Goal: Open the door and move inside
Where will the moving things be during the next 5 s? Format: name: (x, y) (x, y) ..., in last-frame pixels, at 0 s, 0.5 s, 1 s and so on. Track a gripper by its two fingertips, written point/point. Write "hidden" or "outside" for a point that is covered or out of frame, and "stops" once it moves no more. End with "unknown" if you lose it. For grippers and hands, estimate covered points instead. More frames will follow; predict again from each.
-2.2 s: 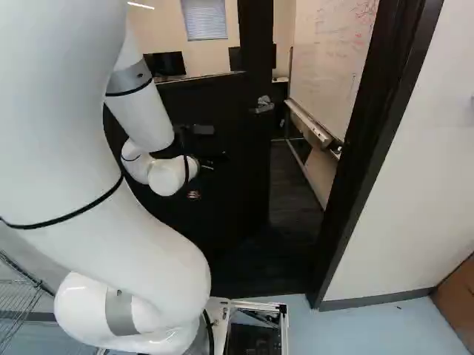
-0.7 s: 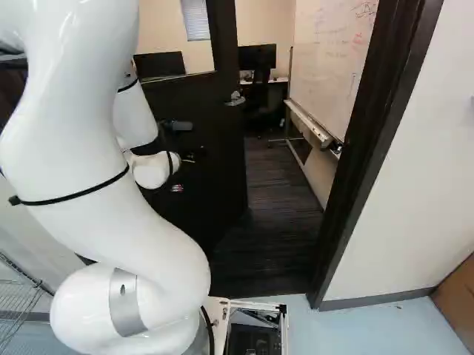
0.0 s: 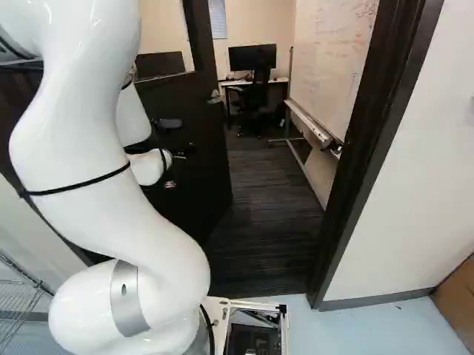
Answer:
dark door with window: (141, 121) (131, 119) (121, 118) (117, 117) (112, 117) (108, 116) stops
black robot gripper: (195, 148)/(192, 144) (186, 145)/(183, 141) (179, 143)/(176, 140) (181, 143)/(178, 140) (183, 143)/(180, 140) (186, 143)/(182, 140) (194, 144)/(191, 140) (204, 147)/(200, 143) (214, 152)/(211, 147) (225, 156)/(221, 152) (233, 164)/(230, 159)

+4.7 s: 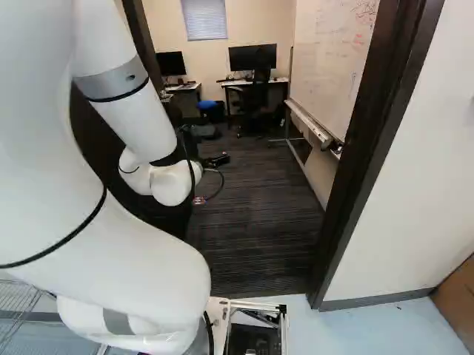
dark door with window: (108, 116) (108, 116) (108, 116) (108, 116) (106, 118) (93, 126) (80, 138) (78, 151) (76, 164) (71, 179) (61, 196)
black robot gripper: (229, 158)/(225, 154) (236, 167)/(233, 162) (240, 172)/(236, 167) stops

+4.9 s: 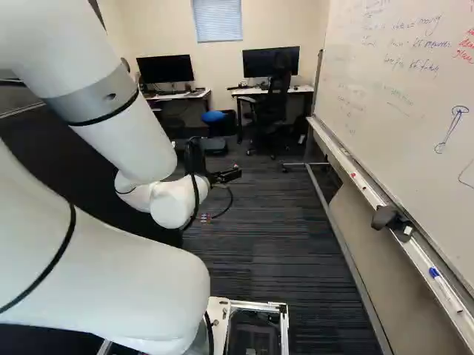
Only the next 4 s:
dark door with window: (63, 192) (51, 209) (36, 233) (30, 273) (25, 313) (21, 339) (19, 344) stops

